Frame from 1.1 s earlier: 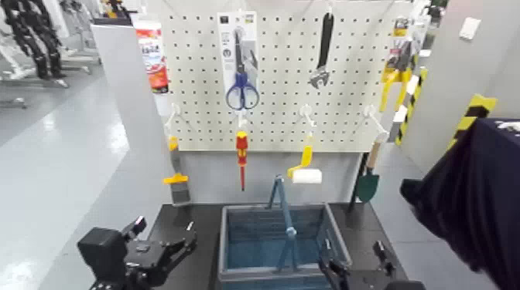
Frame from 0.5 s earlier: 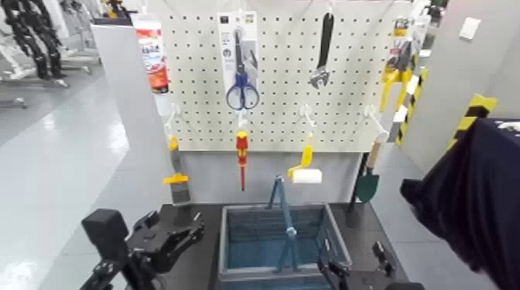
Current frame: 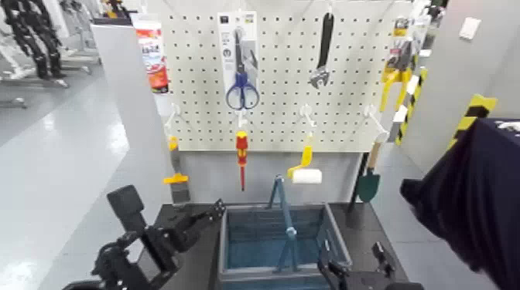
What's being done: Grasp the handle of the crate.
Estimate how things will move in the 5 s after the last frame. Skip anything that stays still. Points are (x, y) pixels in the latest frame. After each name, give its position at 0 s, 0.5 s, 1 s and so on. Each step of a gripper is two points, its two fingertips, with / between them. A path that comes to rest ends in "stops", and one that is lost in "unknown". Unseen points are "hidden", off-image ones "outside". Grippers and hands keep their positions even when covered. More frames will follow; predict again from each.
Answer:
blue-gray crate with handle: (284, 244) (284, 244) (284, 244) (284, 244) (284, 244) (284, 244) (284, 244) (284, 244) (285, 247) (287, 252) (288, 259)
robot's left gripper: (190, 209)/(221, 204) (218, 206)/(240, 194) (245, 205)/(259, 186) (265, 210)/(275, 184) (282, 217)/(288, 185) (291, 222)/(297, 192) (295, 209)/(297, 199) (297, 206)/(297, 205) (297, 209)/(298, 208) (301, 214)/(301, 213) (304, 216)/(305, 215)
robot's right gripper: (325, 247)/(376, 247) (324, 247)/(375, 248) (322, 247)/(372, 247) (319, 245)/(369, 245) (318, 241)/(368, 242) (316, 239)/(367, 239) (317, 239)/(368, 239) (317, 239)/(368, 239) (318, 240)/(368, 240) (320, 242)/(370, 242) (320, 243)/(371, 244)

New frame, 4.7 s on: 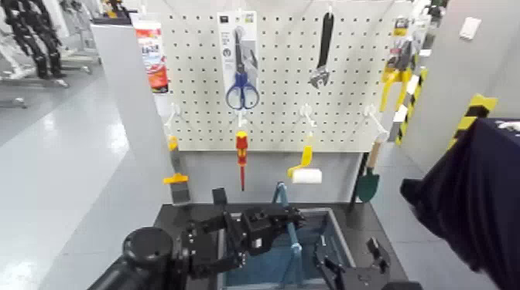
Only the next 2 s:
blue-gray crate with handle: (288, 255) (288, 261) (288, 267) (279, 275) (270, 276)
robot's left gripper: (303, 215)/(303, 214) (305, 220)/(305, 219) (309, 229)/(309, 228) (303, 238)/(303, 237) (294, 237)/(294, 236)

